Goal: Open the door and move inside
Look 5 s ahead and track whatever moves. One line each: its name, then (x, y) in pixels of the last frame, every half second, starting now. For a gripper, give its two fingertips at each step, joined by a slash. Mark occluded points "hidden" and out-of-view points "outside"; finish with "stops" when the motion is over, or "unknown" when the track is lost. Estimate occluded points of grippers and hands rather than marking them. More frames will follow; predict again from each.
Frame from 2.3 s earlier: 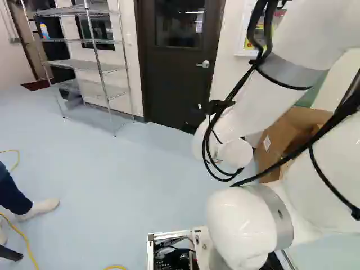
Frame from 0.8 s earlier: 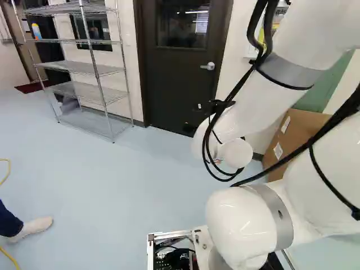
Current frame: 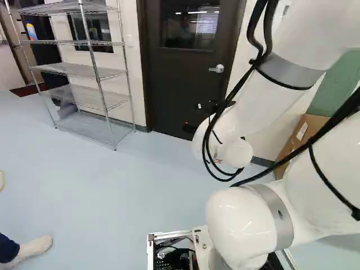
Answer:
dark brown door with window: (188, 68) (193, 71) (197, 74) (201, 76) (188, 79) (175, 82) (159, 85) (155, 87) (150, 89) stops
robot's right gripper: (186, 122)/(211, 121) (186, 122)/(211, 121) (186, 122)/(211, 121) (186, 122)/(211, 121) (186, 122)/(211, 121) (186, 122)/(211, 121) (186, 122)/(211, 121) (186, 122)/(211, 121) (185, 120)/(209, 119) (184, 114)/(208, 113) (184, 105)/(207, 105)

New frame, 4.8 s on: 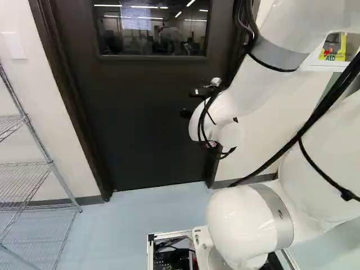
robot's right gripper: (184, 109)/(207, 108) (184, 101)/(208, 100) (186, 93)/(210, 93) (187, 85)/(211, 85) (188, 78)/(211, 78) (187, 77)/(210, 77) (186, 81)/(208, 82) (185, 87)/(207, 87) (185, 92)/(205, 92) (181, 96)/(201, 96) (176, 98)/(194, 98)

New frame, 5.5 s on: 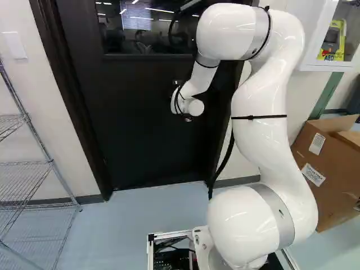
dark brown door with window: (142, 84) (139, 83) (136, 83) (134, 82) stops
robot's right gripper: (170, 97)/(188, 96) (163, 95)/(180, 94) (158, 93)/(174, 91) (155, 91)/(171, 89) (154, 91)/(170, 88) (159, 92)/(175, 90) (162, 94)/(179, 92) (163, 96)/(181, 94) (164, 99)/(182, 97) (165, 102)/(184, 99) (169, 105)/(188, 102)

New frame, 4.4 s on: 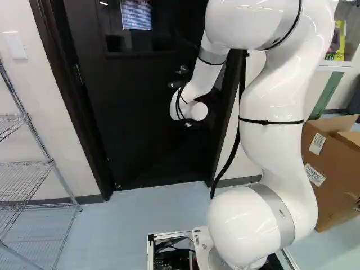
dark brown door with window: (132, 82) (132, 82) (132, 82) (132, 82) (132, 82) (132, 82) (132, 82) (134, 82) (136, 83) (136, 85) (124, 89)
robot's right gripper: (164, 101)/(183, 99) (168, 105)/(188, 102) (173, 108)/(193, 105) (180, 110)/(201, 108) (189, 112)/(211, 111) (193, 113)/(215, 112) stops

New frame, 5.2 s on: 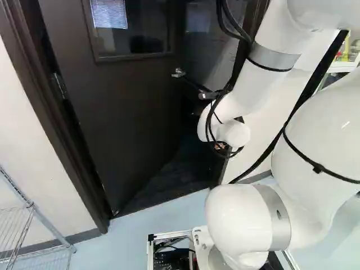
dark brown door with window: (120, 91) (118, 94) (124, 98) (130, 102) (132, 106) (134, 109) (134, 109) (134, 109) (133, 109) (132, 108) (130, 108)
robot's right gripper: (193, 113)/(215, 112) (193, 113)/(215, 112) (193, 113)/(215, 112) (193, 113)/(215, 112) (193, 113)/(215, 112) (193, 113)/(215, 112) (191, 113)/(213, 111) (185, 112)/(207, 110) (181, 111)/(203, 109) (175, 111)/(196, 109) (168, 112)/(190, 109)

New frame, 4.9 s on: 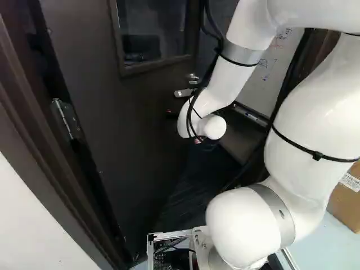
dark brown door with window: (130, 108) (127, 107) (123, 106) (118, 105) (113, 104) (108, 104) (102, 103) (96, 102) (91, 102) (85, 102) (82, 102)
robot's right gripper: (169, 112)/(191, 109) (162, 112)/(184, 108) (155, 112)/(176, 107) (149, 111)/(170, 106) (142, 110)/(162, 105) (134, 110)/(155, 104) (126, 110)/(147, 103) (118, 110)/(139, 103) (110, 110)/(131, 102) (102, 110)/(123, 102) (95, 111)/(116, 102)

